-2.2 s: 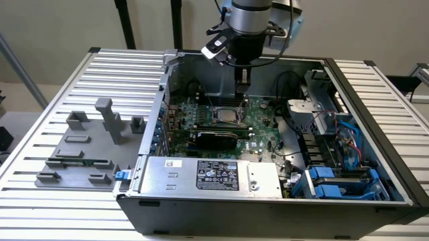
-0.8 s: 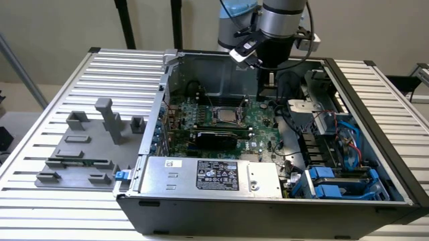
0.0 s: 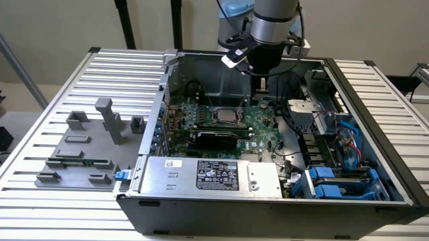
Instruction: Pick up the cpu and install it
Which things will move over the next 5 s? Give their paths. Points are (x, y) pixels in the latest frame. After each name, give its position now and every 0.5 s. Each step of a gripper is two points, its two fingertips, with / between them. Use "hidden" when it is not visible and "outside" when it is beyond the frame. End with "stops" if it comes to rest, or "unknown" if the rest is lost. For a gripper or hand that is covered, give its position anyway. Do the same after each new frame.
metal CPU socket lever: (241, 109) (239, 109) (237, 110) (234, 110) (231, 111) (228, 112) (227, 113) (227, 115) (226, 117) stops
gripper: (254, 105)/(254, 105) (245, 105)/(245, 105) (239, 104)/(239, 104) (231, 105)/(231, 105) (222, 106)/(222, 106) (216, 107)/(216, 106) (214, 106)/(214, 106) (219, 108)/(219, 107) (220, 110)/(220, 110) (216, 112)/(216, 112) (214, 114)/(214, 114)

